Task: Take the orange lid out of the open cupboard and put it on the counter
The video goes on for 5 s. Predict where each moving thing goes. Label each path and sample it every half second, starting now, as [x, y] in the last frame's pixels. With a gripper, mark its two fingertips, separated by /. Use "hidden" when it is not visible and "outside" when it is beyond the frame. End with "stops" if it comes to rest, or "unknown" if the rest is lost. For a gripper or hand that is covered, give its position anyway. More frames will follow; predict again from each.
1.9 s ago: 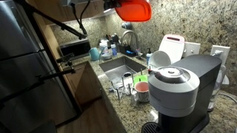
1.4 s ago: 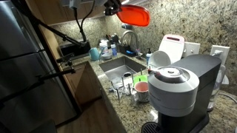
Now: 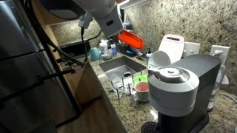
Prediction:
orange lid: [130, 39] [128, 40] [125, 41] [124, 44] [124, 50] [122, 57] [122, 64] [121, 67] [121, 68] [123, 70] [125, 73]
gripper: [121, 34]/[122, 31] [121, 34]/[122, 32] [116, 34]/[117, 32] [115, 37]/[116, 35] [115, 44]/[116, 42] [114, 51]/[115, 49] [115, 57]/[116, 55] [115, 60]/[116, 59] [115, 61]/[116, 59] [117, 62]/[118, 61] [119, 65]/[120, 63]

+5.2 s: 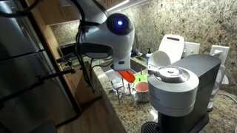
gripper: [120, 66]/[121, 64] [122, 69]/[124, 68] [123, 69]/[124, 68] [121, 72]/[128, 66] [120, 72]/[130, 64] [117, 64]/[126, 55] [116, 57]/[124, 46] [123, 55]/[132, 42] [120, 54]/[128, 39] stops

